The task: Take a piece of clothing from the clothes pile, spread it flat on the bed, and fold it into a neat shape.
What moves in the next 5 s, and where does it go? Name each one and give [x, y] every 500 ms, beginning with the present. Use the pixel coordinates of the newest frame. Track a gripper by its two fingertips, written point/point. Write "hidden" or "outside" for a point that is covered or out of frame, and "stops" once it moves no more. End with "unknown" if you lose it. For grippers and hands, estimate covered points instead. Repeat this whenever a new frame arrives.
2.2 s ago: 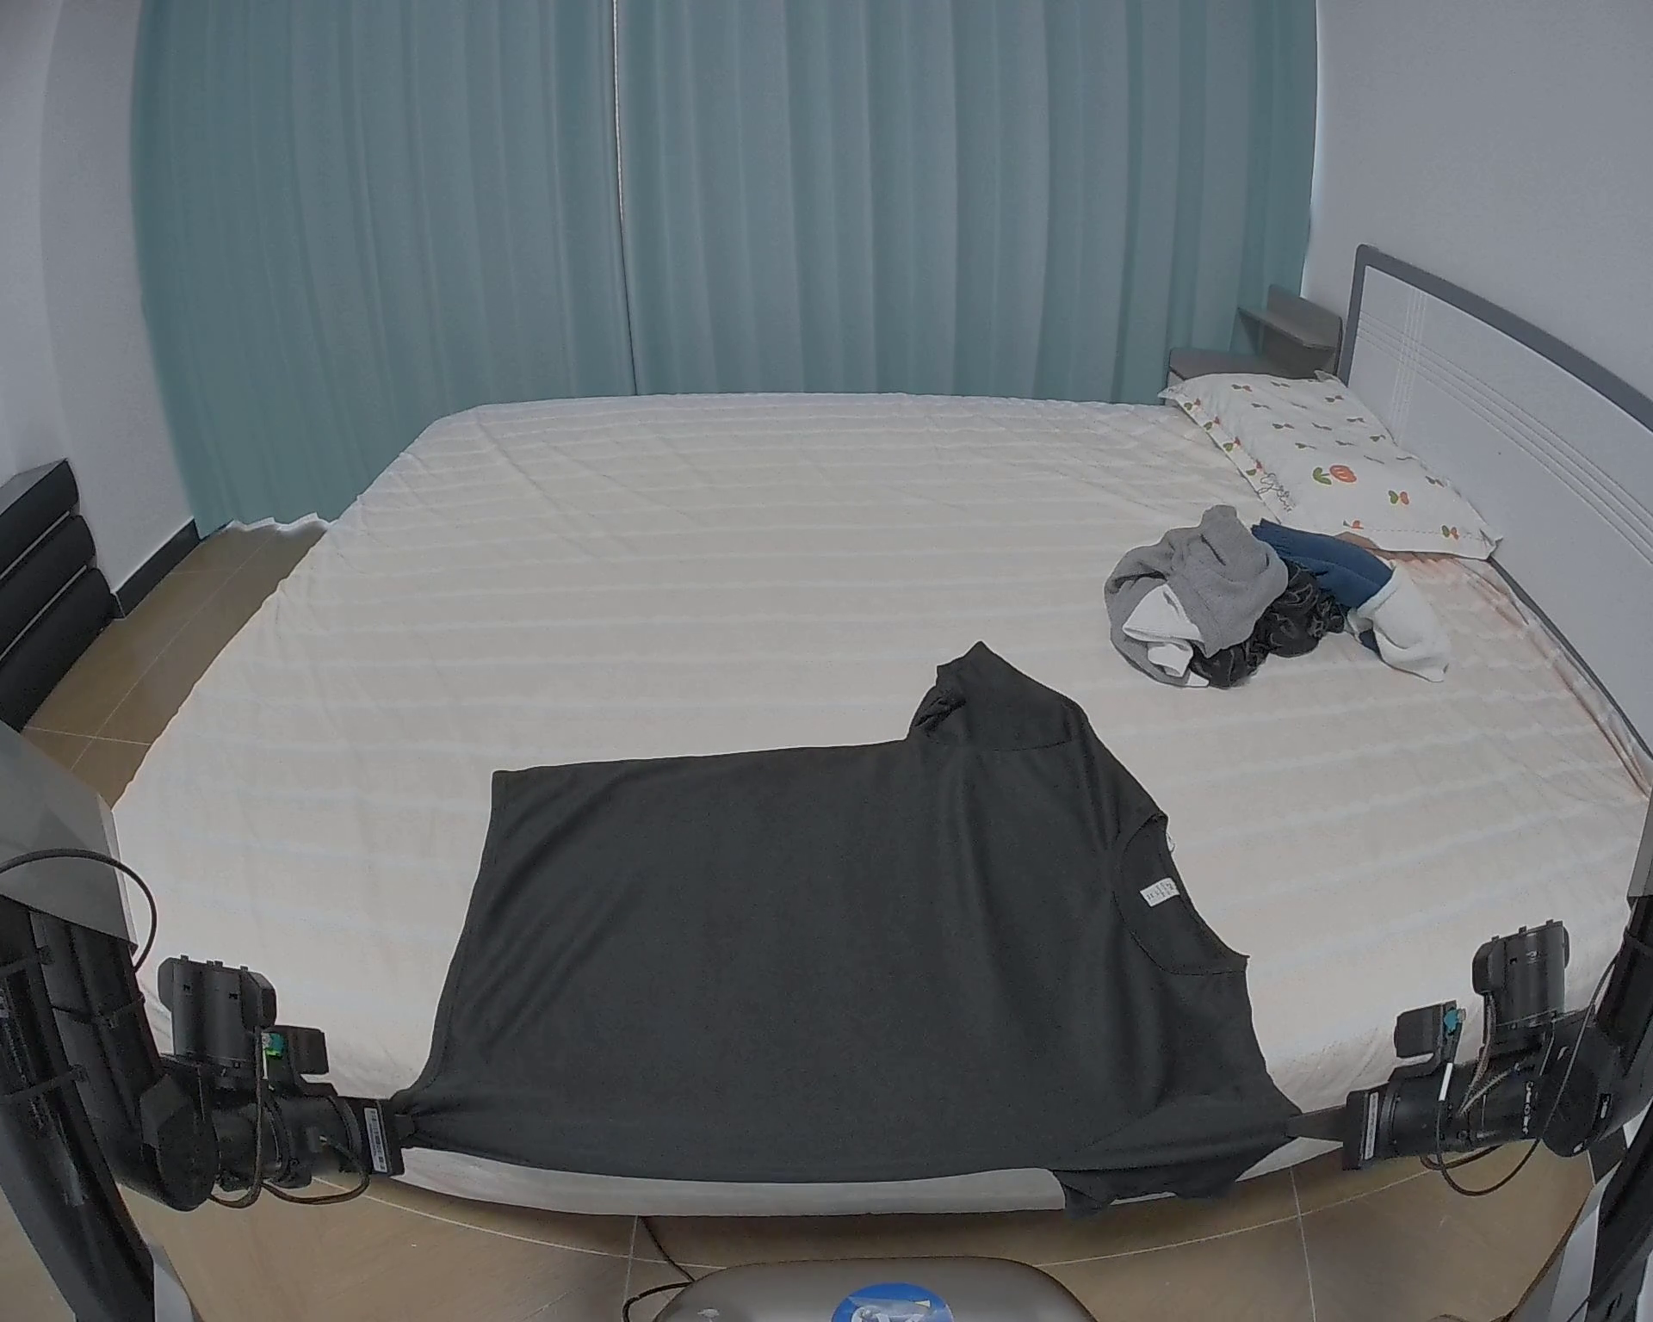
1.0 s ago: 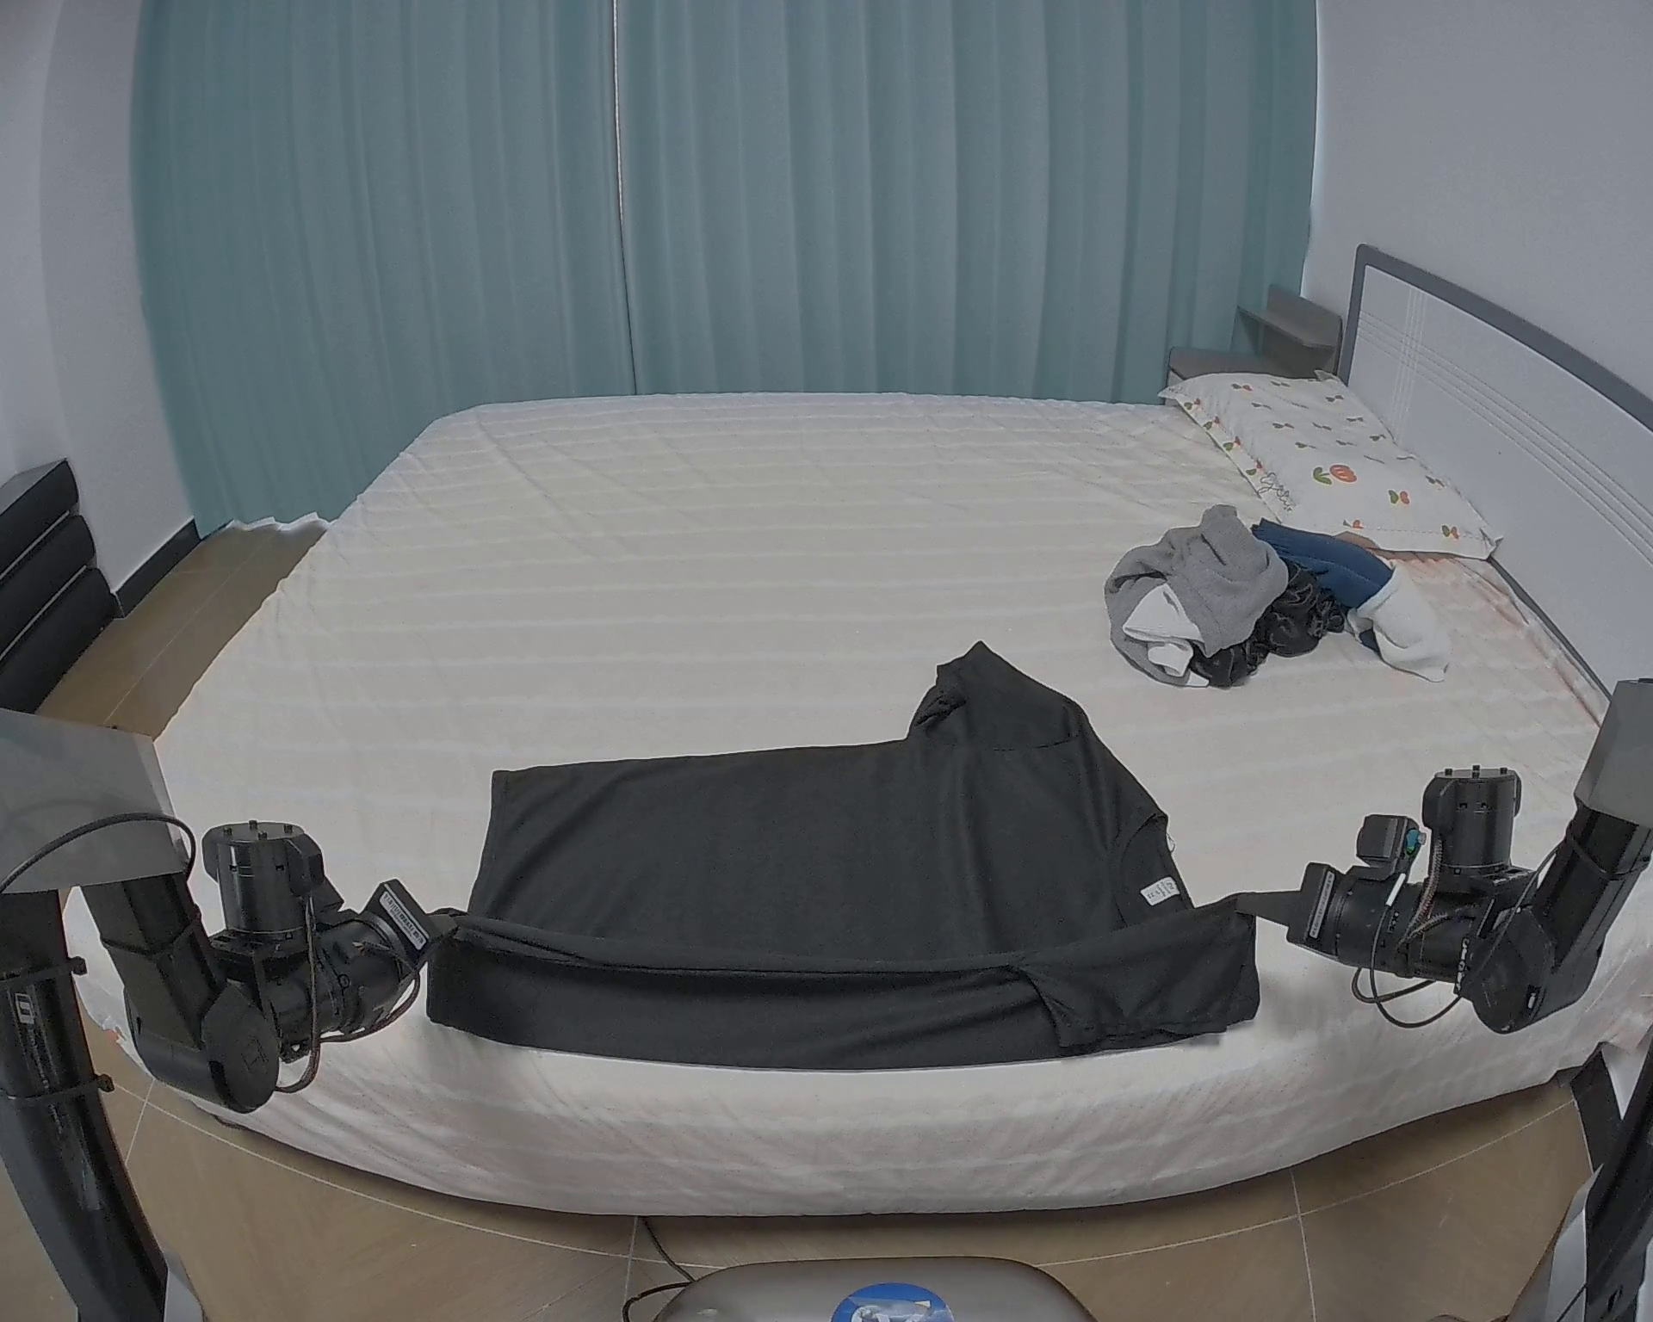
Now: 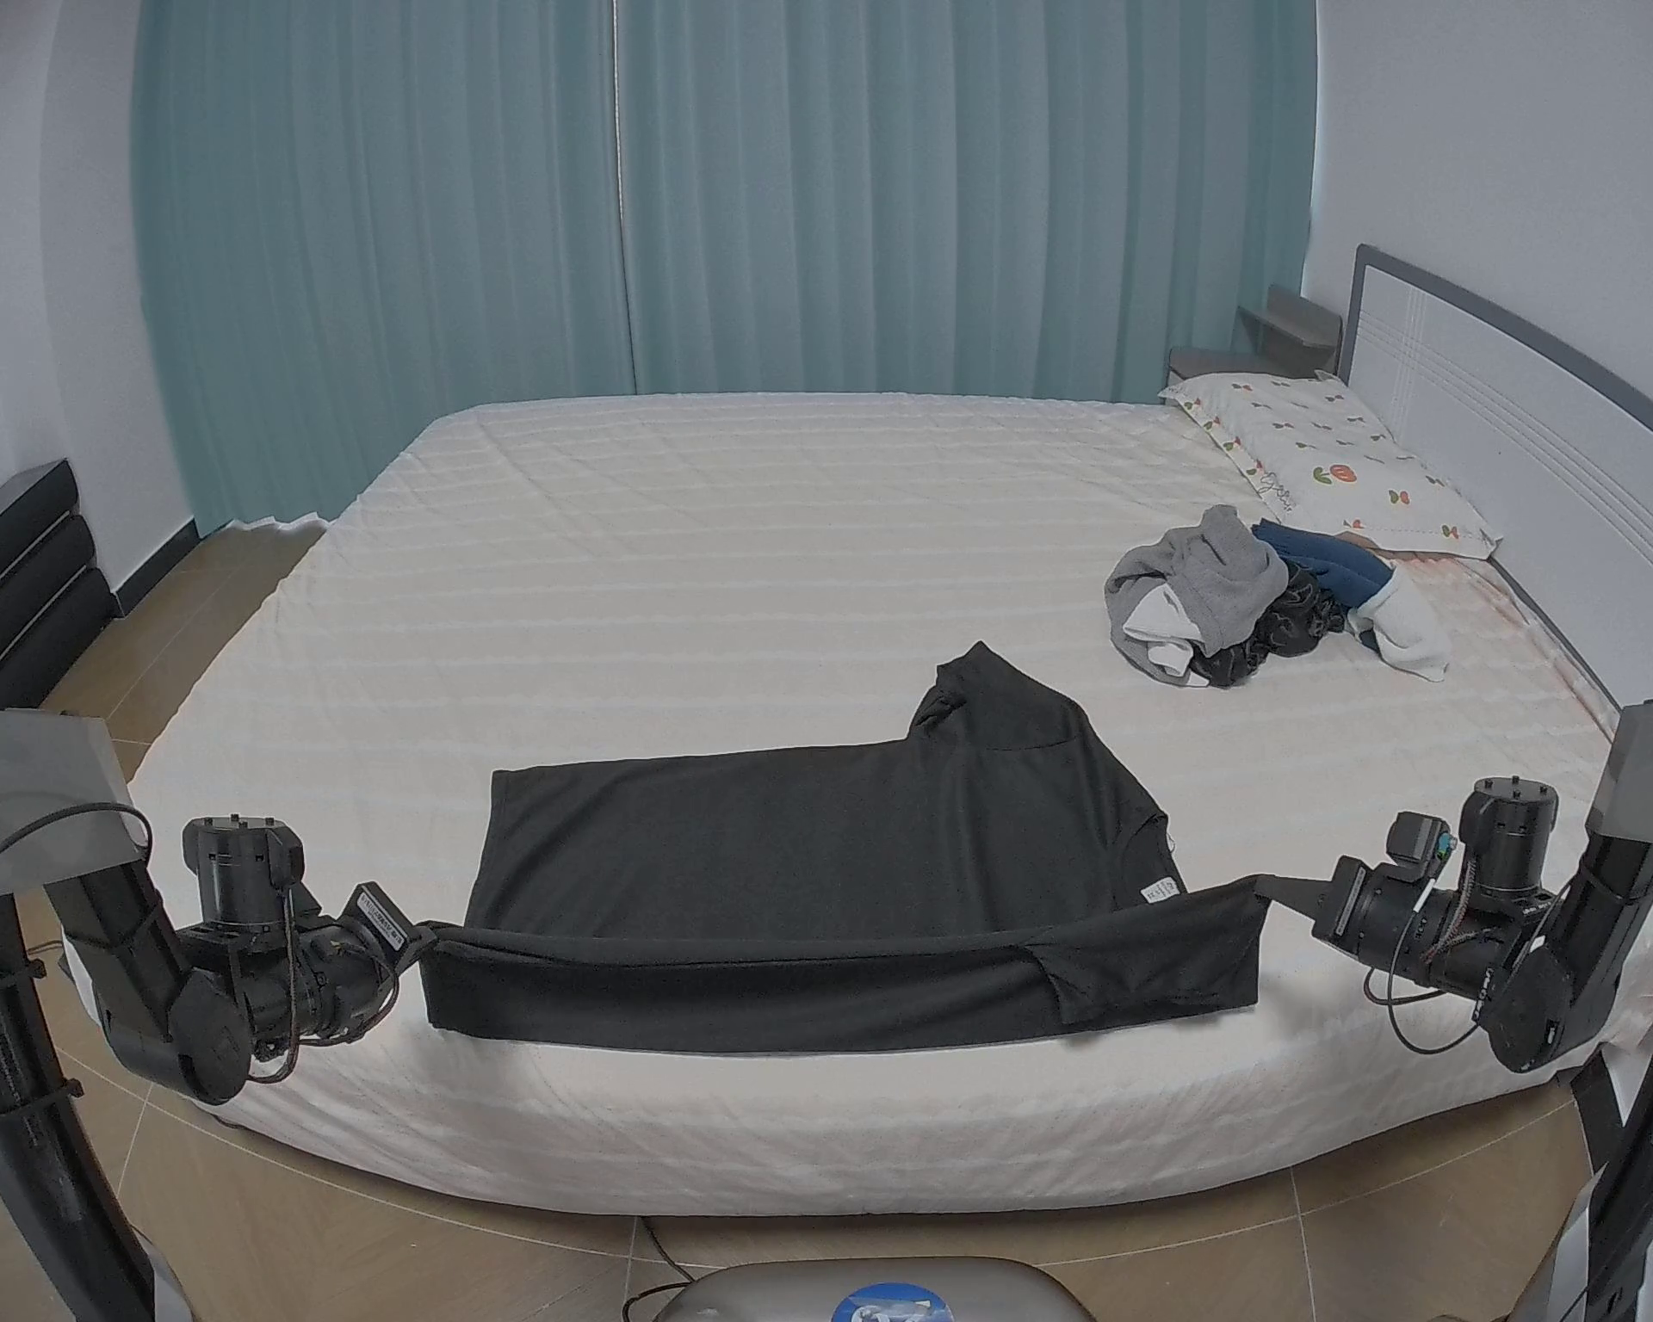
dark gray T-shirt: [852, 886] [852, 883] [852, 880] [852, 880] [852, 880] [852, 909] [852, 923] [852, 936] [852, 950] stops
robot's left gripper: [428, 938]/[431, 933] [427, 915]/[430, 910] [456, 911]/[459, 906] [459, 921]/[484, 882] [439, 944]/[482, 852] [424, 932]/[460, 834] [440, 946]/[479, 842] [499, 1021]/[561, 932] [504, 1036]/[580, 962] [475, 978]/[542, 899] [442, 927]/[487, 833]
robot's right gripper: [1266, 872]/[1269, 873] [1262, 872]/[1265, 874] [1206, 863]/[1210, 865] [1185, 867]/[1200, 877] [1201, 817]/[1236, 882] [1214, 819]/[1238, 891] [1211, 833]/[1236, 904] stops

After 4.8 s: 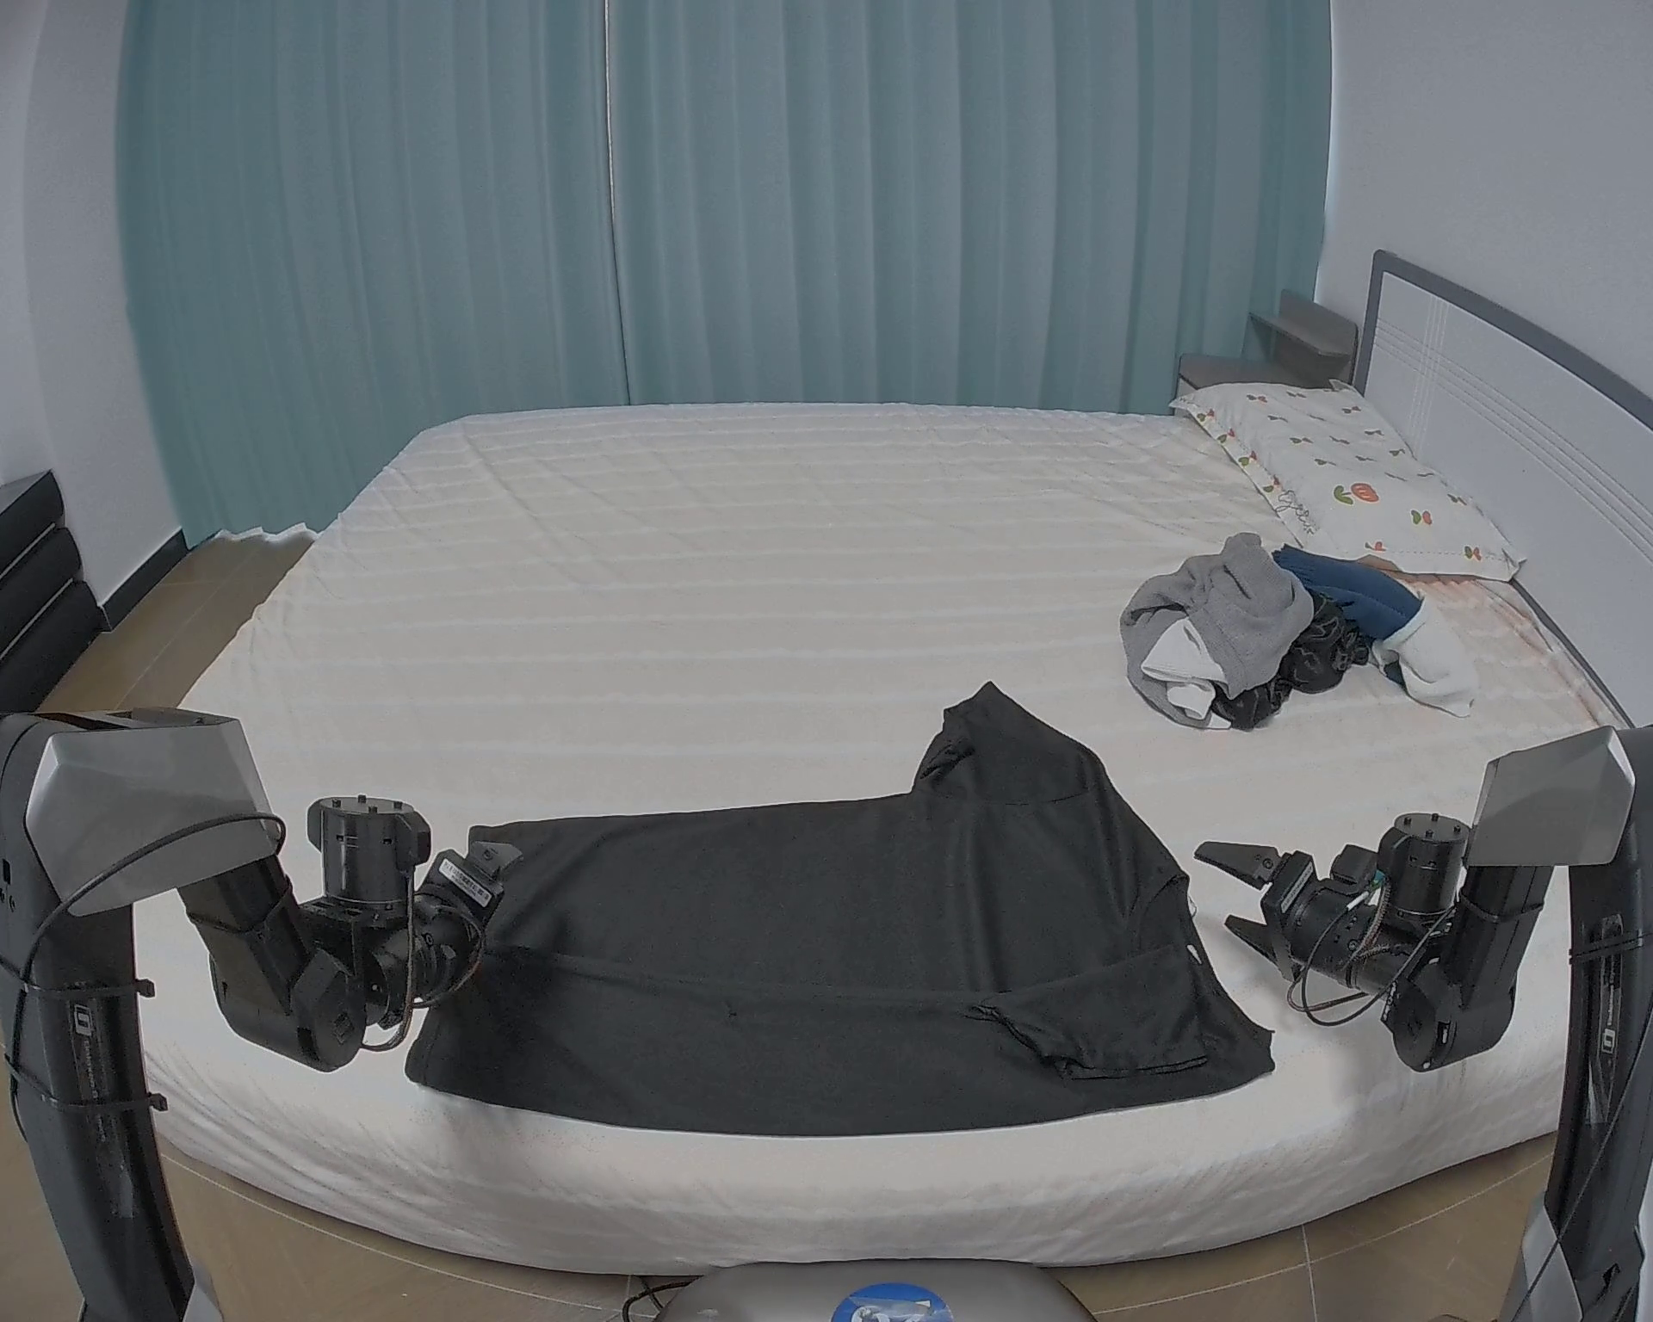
robot's left gripper: [460, 946]/[511, 855] [443, 945]/[489, 853] [436, 960]/[487, 876] [421, 971]/[469, 886] [422, 974]/[470, 889] [422, 975]/[471, 890] [422, 975]/[471, 890] [422, 974]/[471, 890] [439, 951]/[489, 867] [458, 945]/[521, 875] [463, 959]/[530, 895]
robot's right gripper: [1205, 840]/[1232, 910] [1205, 841]/[1232, 910] [1204, 844]/[1234, 912] [1163, 861]/[1204, 913] [1143, 892]/[1194, 929] [1141, 919]/[1195, 947] [1176, 936]/[1180, 938] [1183, 901]/[1186, 903] stops

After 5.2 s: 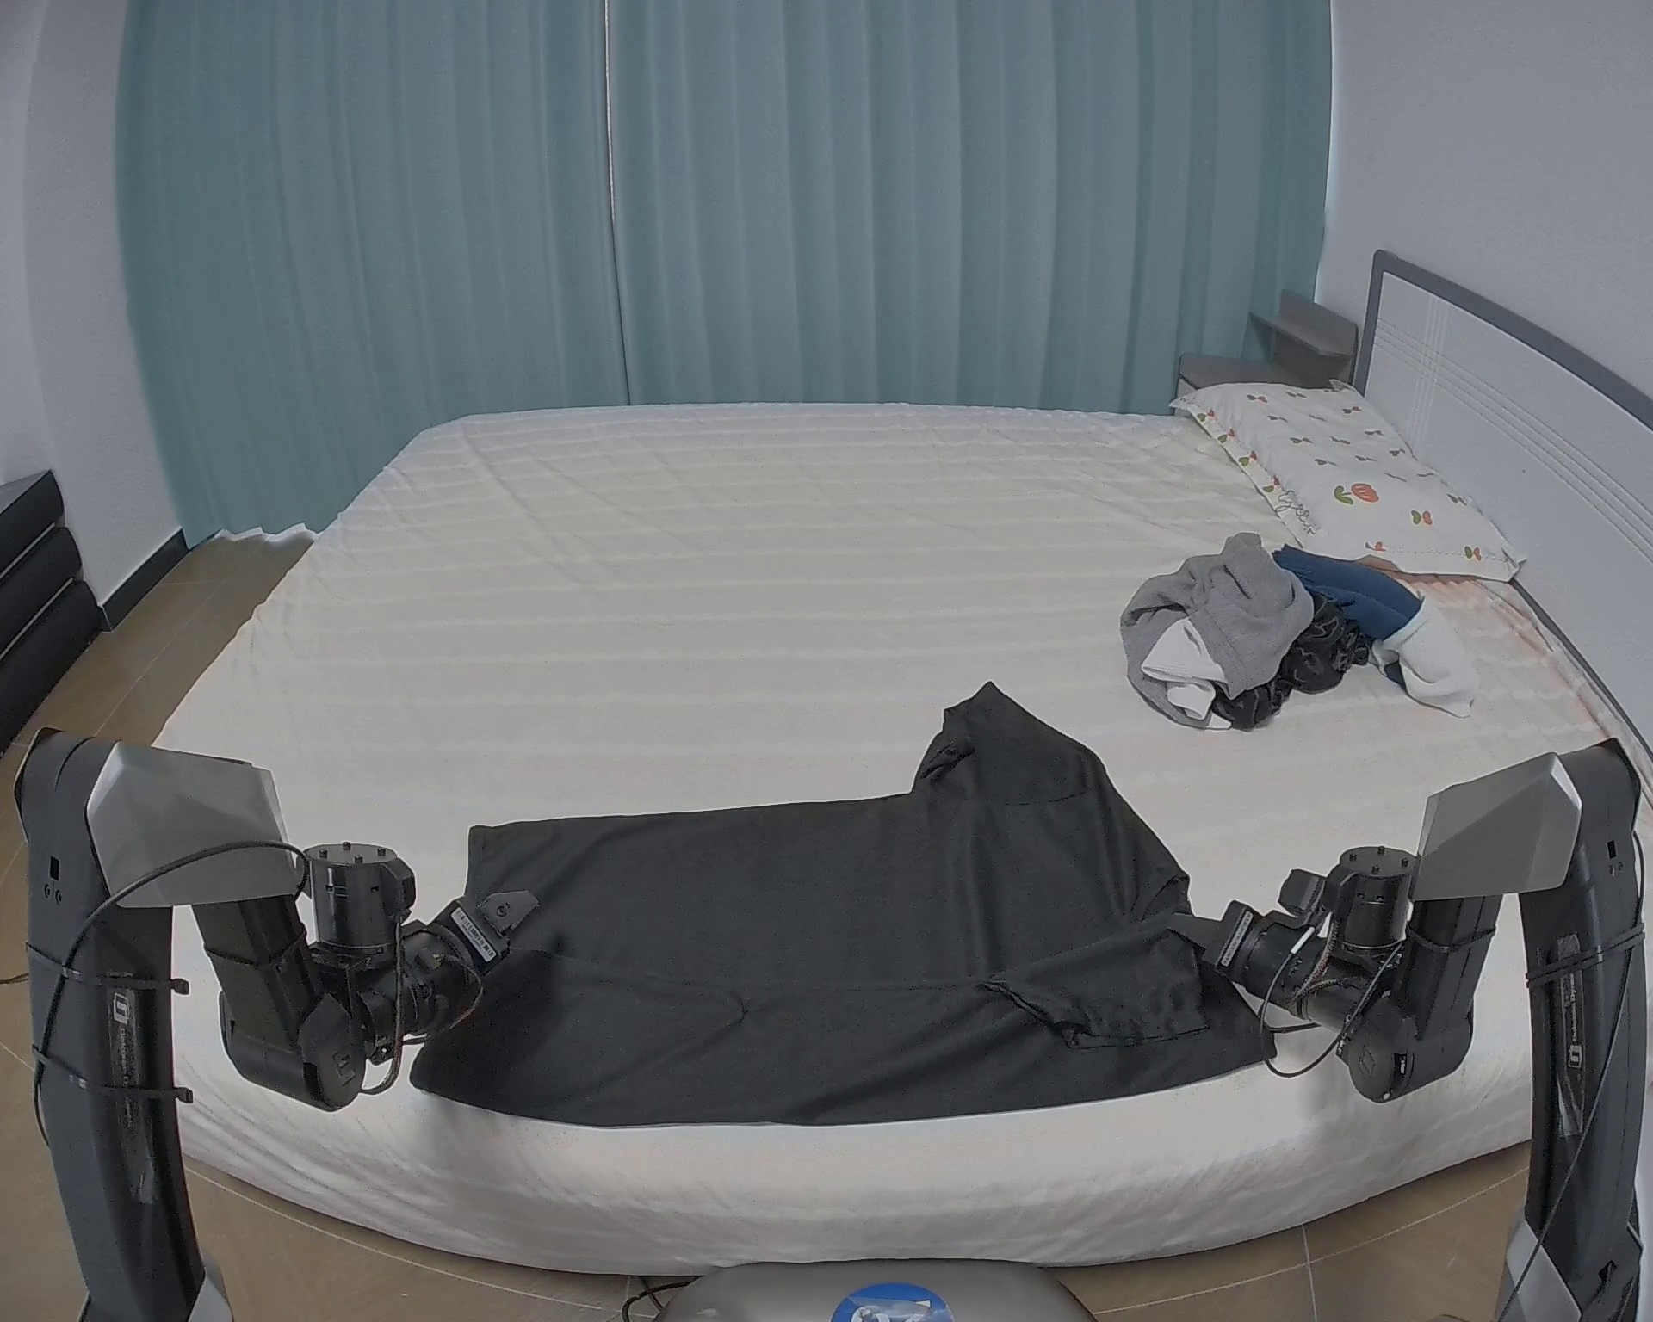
dark gray T-shirt: [852, 942] [852, 942] [852, 942] [852, 941] [852, 940] [852, 940] [852, 941] [852, 942] [852, 942] [852, 954] [853, 983]
robot's left gripper: [461, 962]/[529, 898] [475, 941]/[479, 937] [453, 944]/[457, 941] [420, 932]/[423, 928] [390, 922]/[394, 919] [394, 933]/[399, 930] [424, 937]/[428, 934] [442, 960]/[446, 956] [415, 983]/[475, 925] [395, 959]/[447, 878] [394, 946]/[446, 866]
robot's right gripper: [1179, 909]/[1181, 911] [1177, 909]/[1180, 911] [1192, 900]/[1195, 902] [1213, 895]/[1215, 897] [1235, 890]/[1237, 892] [1230, 890]/[1233, 892] [1202, 897]/[1205, 899] [1186, 913]/[1189, 915] [1159, 898]/[1210, 936] [1195, 858]/[1228, 923] [1190, 864]/[1224, 929]

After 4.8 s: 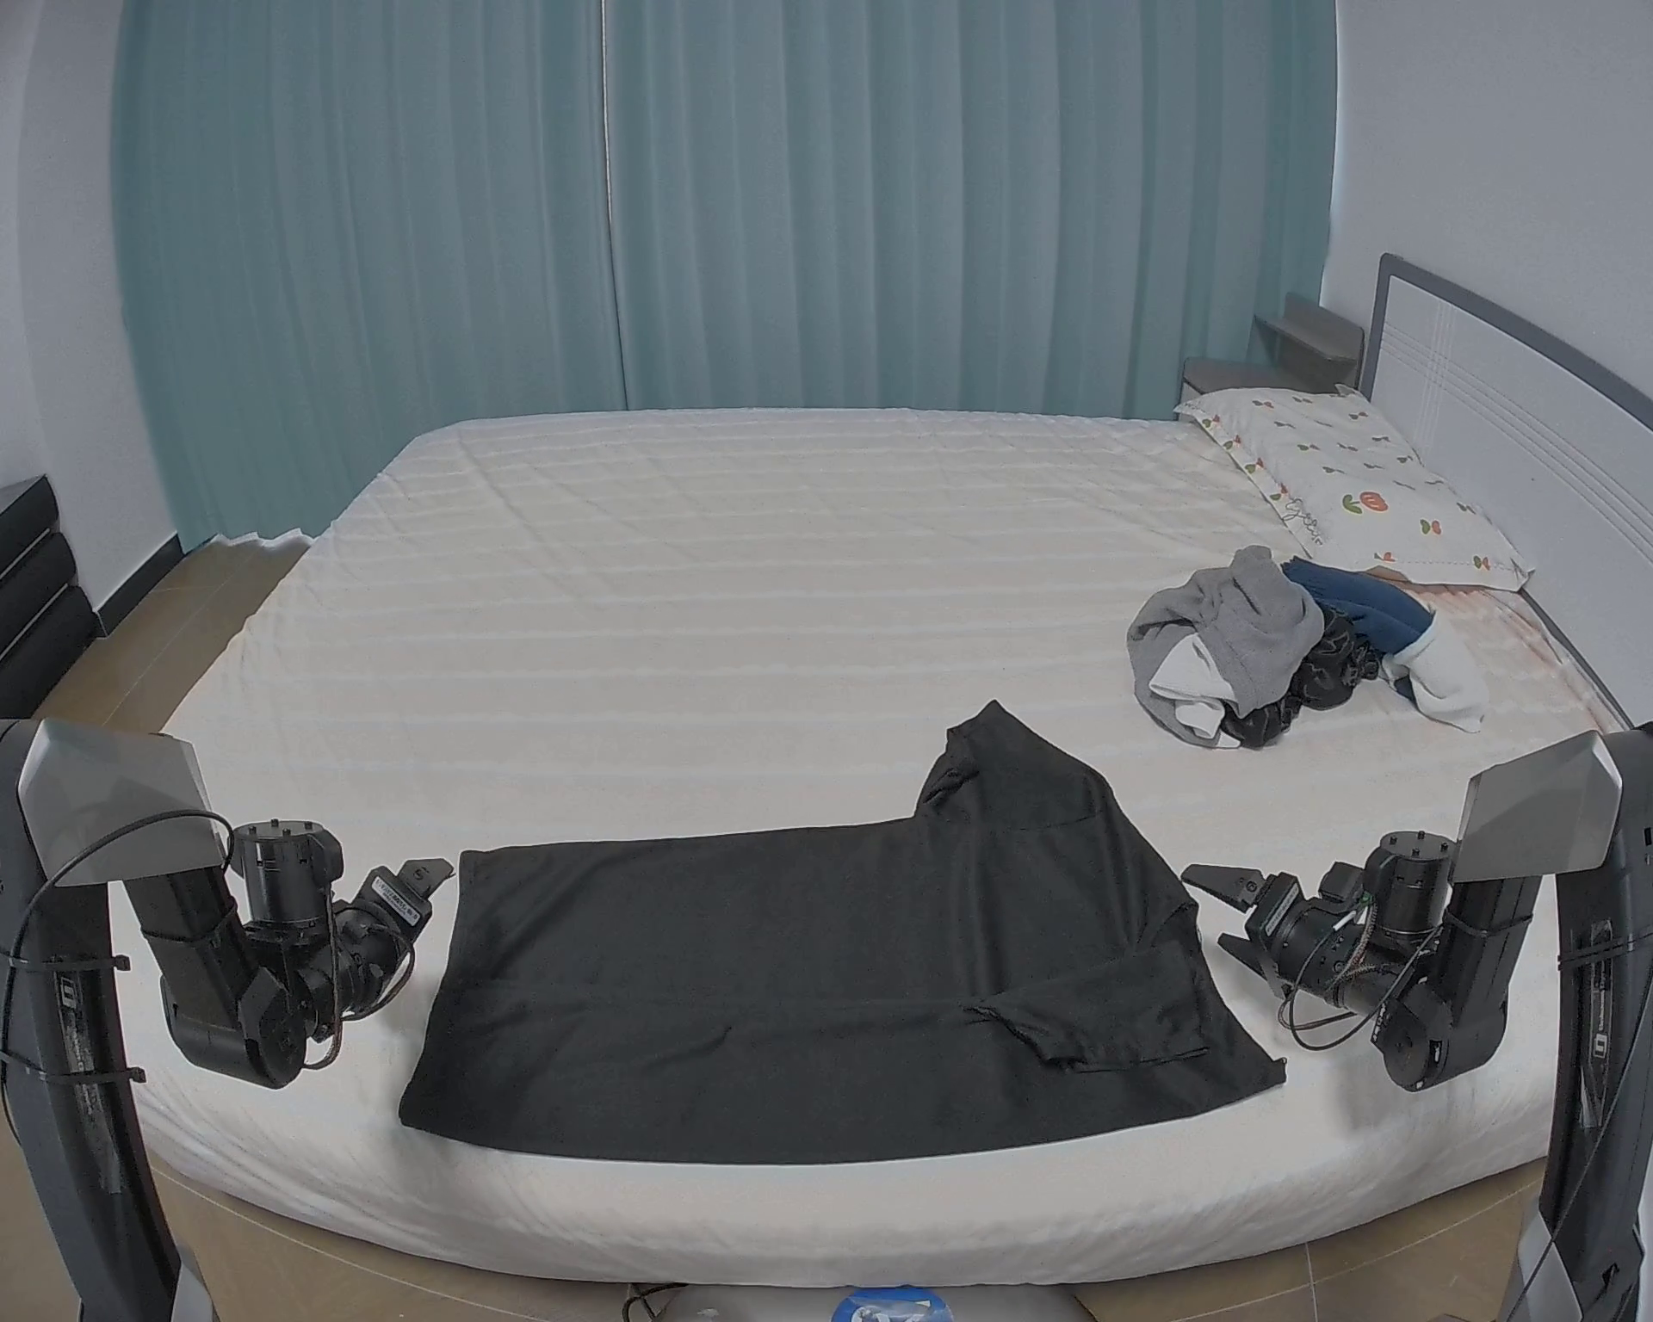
dark gray T-shirt: [852, 971] [854, 1001] [855, 1007] [855, 1007] [855, 1006] [855, 1004] [854, 1003] [853, 1002] [852, 1001] [846, 996] [835, 991]
robot's left gripper: [394, 949]/[446, 868] [396, 929]/[448, 848] [423, 891]/[489, 825] [443, 900]/[517, 850] [467, 891]/[498, 868] [464, 880]/[468, 876] [462, 875]/[466, 871] [461, 870]/[464, 866] [459, 870]/[462, 866] [452, 860]/[456, 856] [433, 837]/[436, 833]
robot's right gripper: [1191, 863]/[1225, 927] [1190, 865]/[1224, 930] [1190, 867]/[1224, 931] [1190, 866]/[1224, 930] [1188, 869]/[1223, 932] [1172, 839]/[1212, 897] [1133, 786]/[1193, 834] [1072, 770]/[1141, 811] [1101, 790]/[1105, 793] [1128, 754]/[1131, 757] [1157, 737]/[1160, 740]

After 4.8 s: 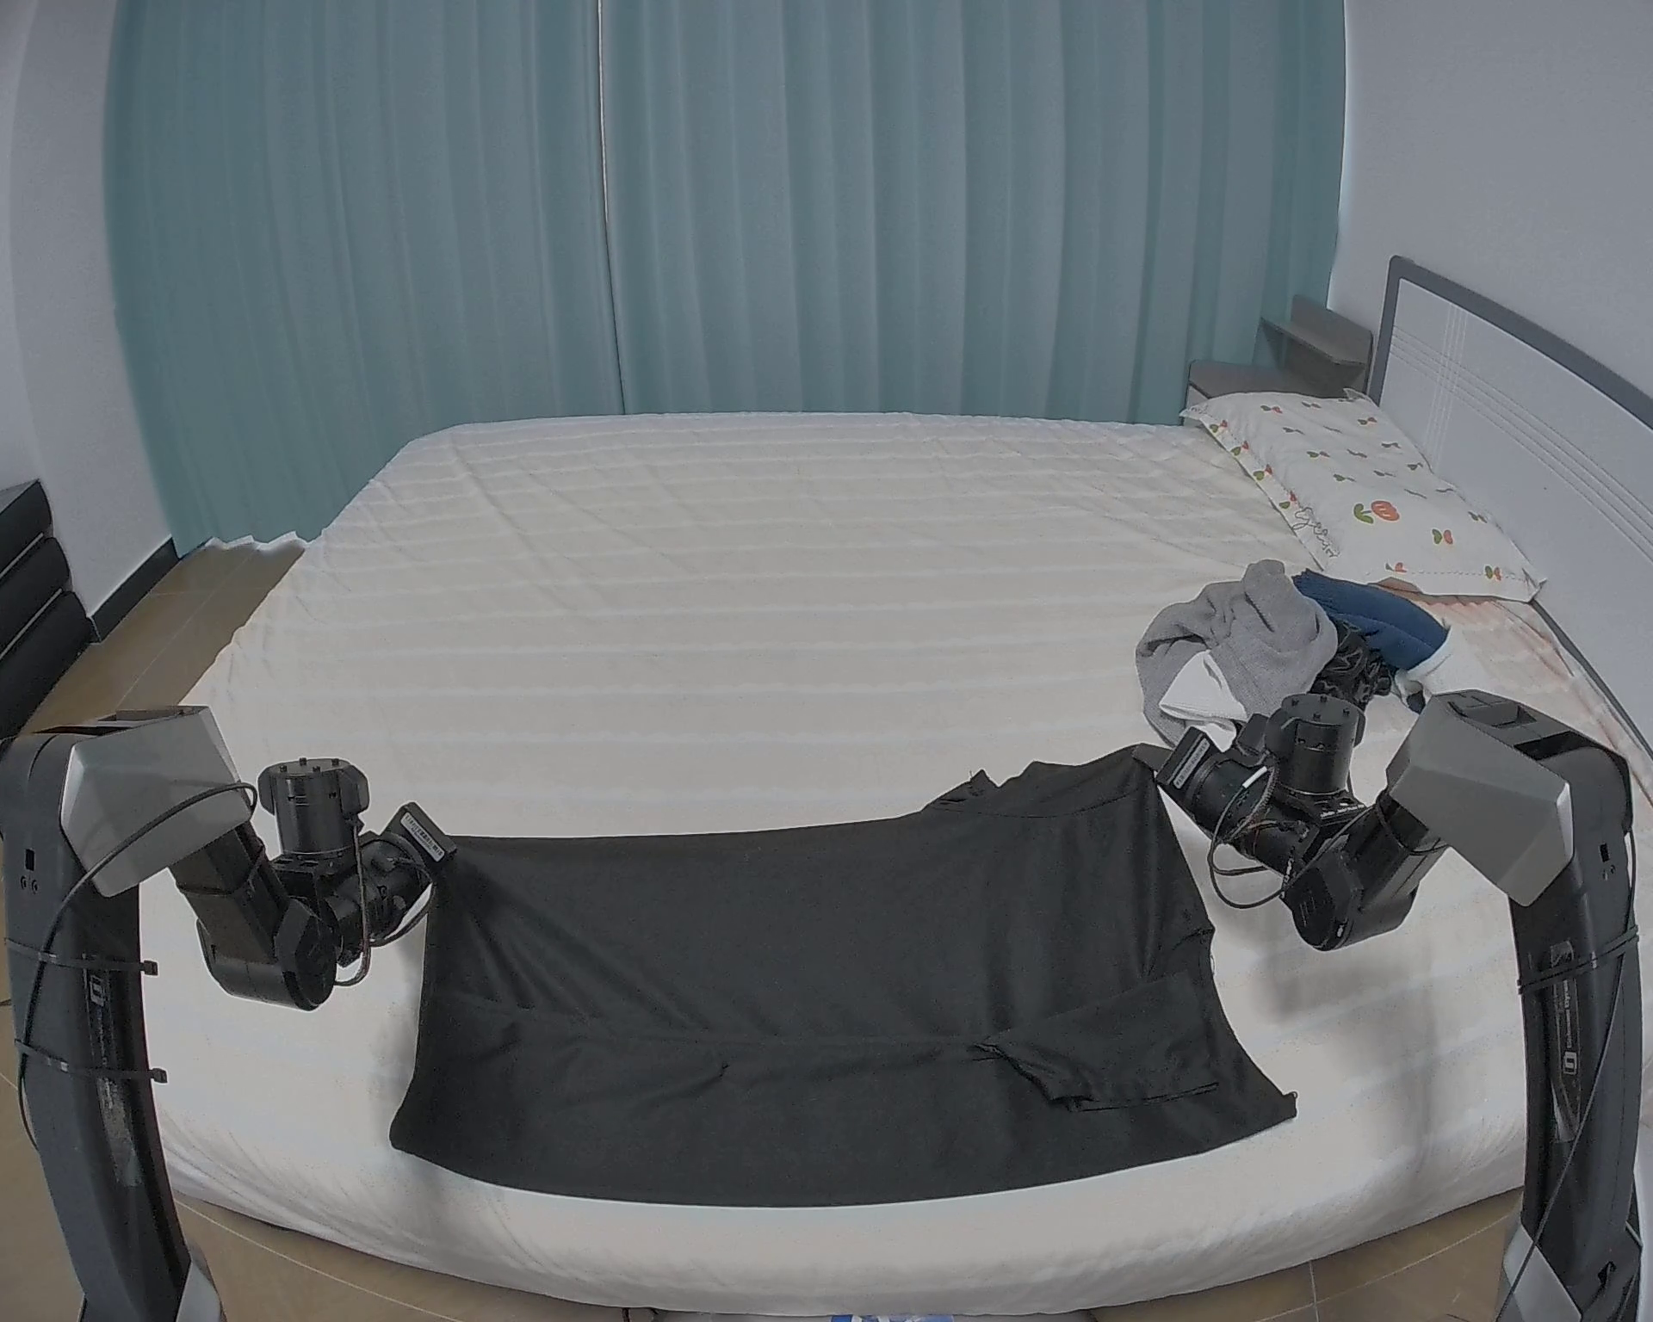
dark gray T-shirt: [837, 991] [832, 991] [833, 997] [834, 1002] [834, 1037] [839, 1054] [842, 1056] [842, 1056] [842, 1056] [842, 1038] [837, 963]
robot's left gripper: [438, 843]/[441, 839] [428, 830]/[432, 826] [428, 832]/[432, 828] [428, 845]/[432, 841] [415, 891]/[420, 888] [417, 984]/[422, 983] [381, 998]/[461, 986] [372, 974]/[458, 948] [383, 944]/[460, 891] [396, 955]/[474, 898] [416, 1020]/[478, 941]
robot's right gripper: [1148, 740]/[1151, 742] [1162, 759]/[1165, 762] [1165, 749]/[1168, 752] [1166, 776]/[1168, 779] [1189, 837]/[1191, 840] [1198, 948]/[1200, 950] [1184, 945]/[1219, 973] [1197, 897]/[1238, 948] [1205, 895]/[1244, 954] [1196, 878]/[1244, 939] [1178, 914]/[1221, 989]

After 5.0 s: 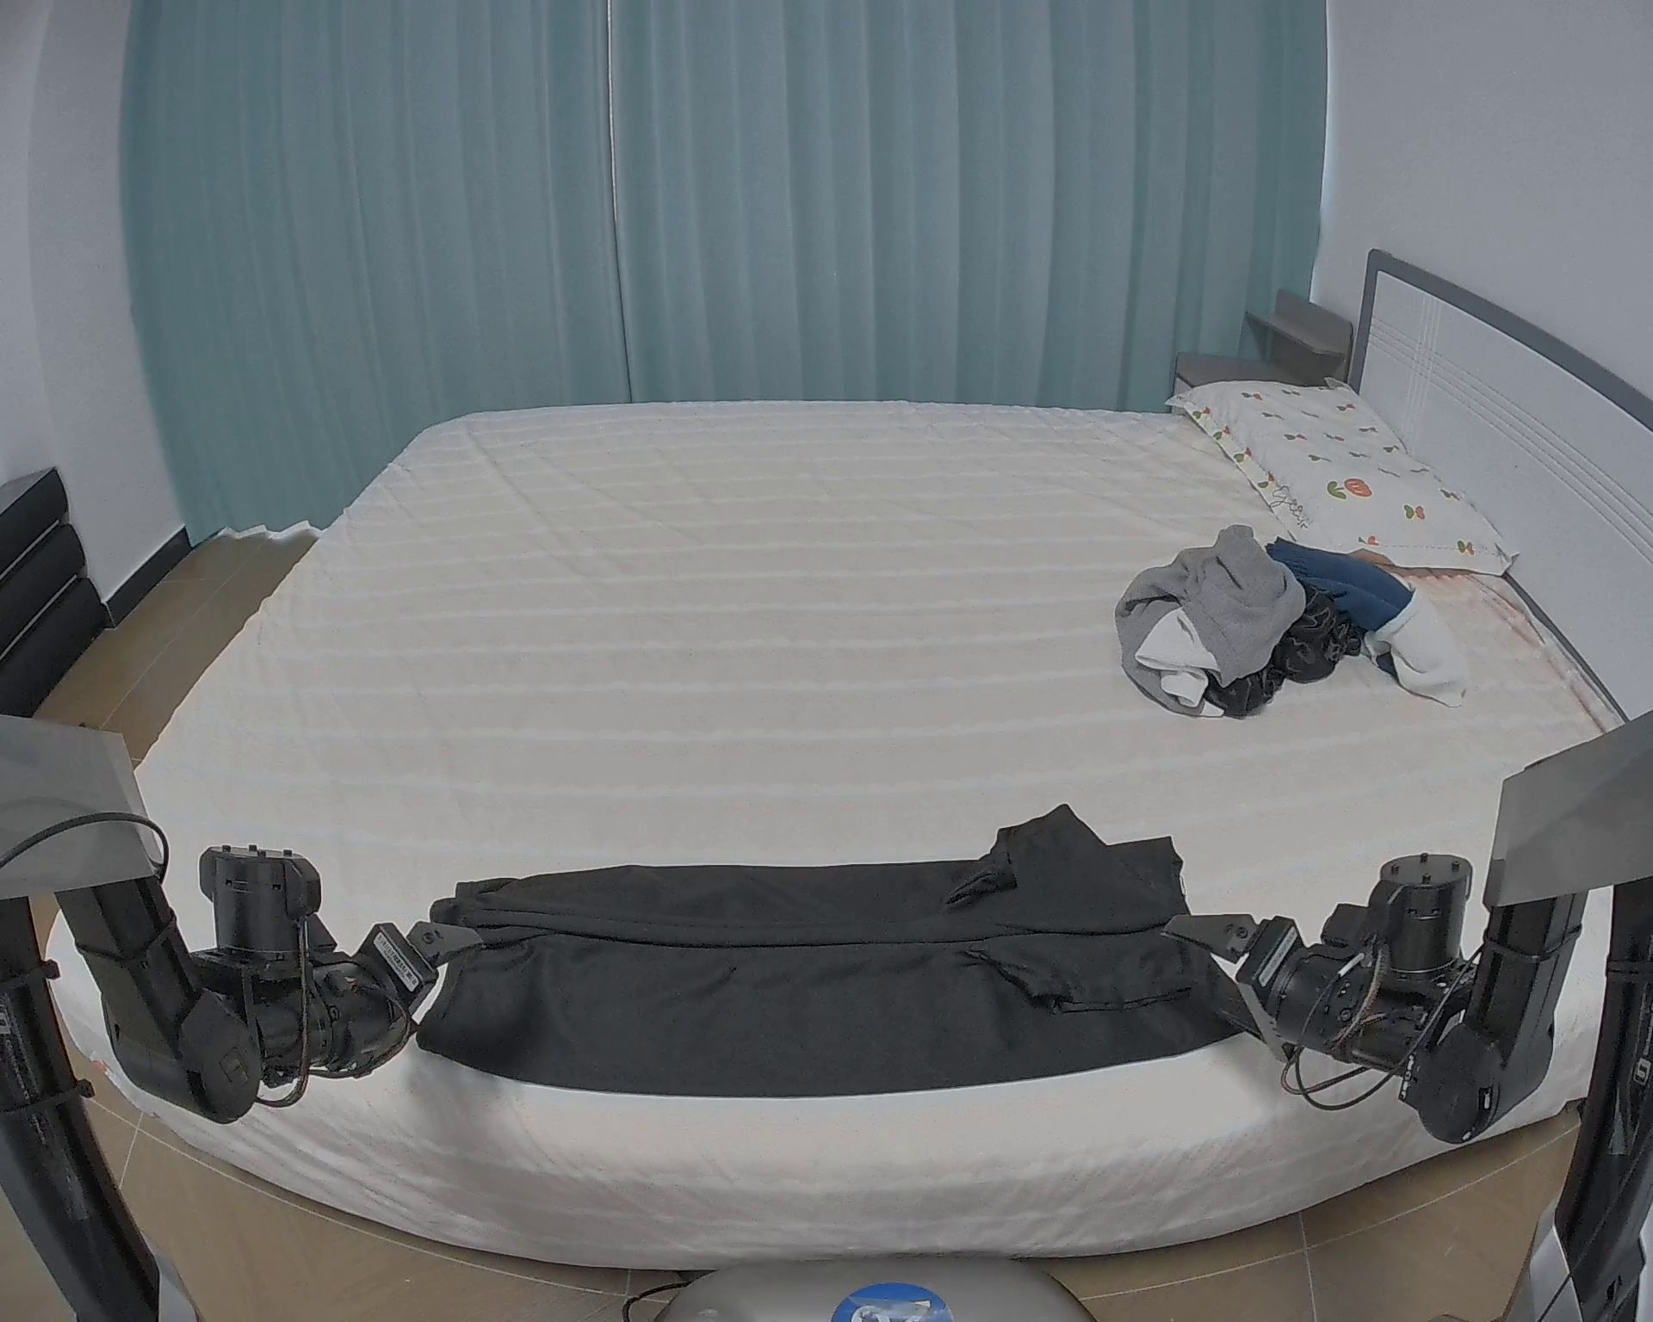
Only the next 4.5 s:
robot's right gripper: [1178, 914]/[1221, 989] [1118, 916]/[1169, 991] [1110, 915]/[1162, 984] [1127, 950]/[1131, 953] [1150, 950]/[1153, 954] [1168, 986]/[1171, 989] [1154, 943]/[1213, 1004] [1157, 918]/[1210, 980] [1183, 963]/[1185, 966] [1206, 956]/[1211, 961]

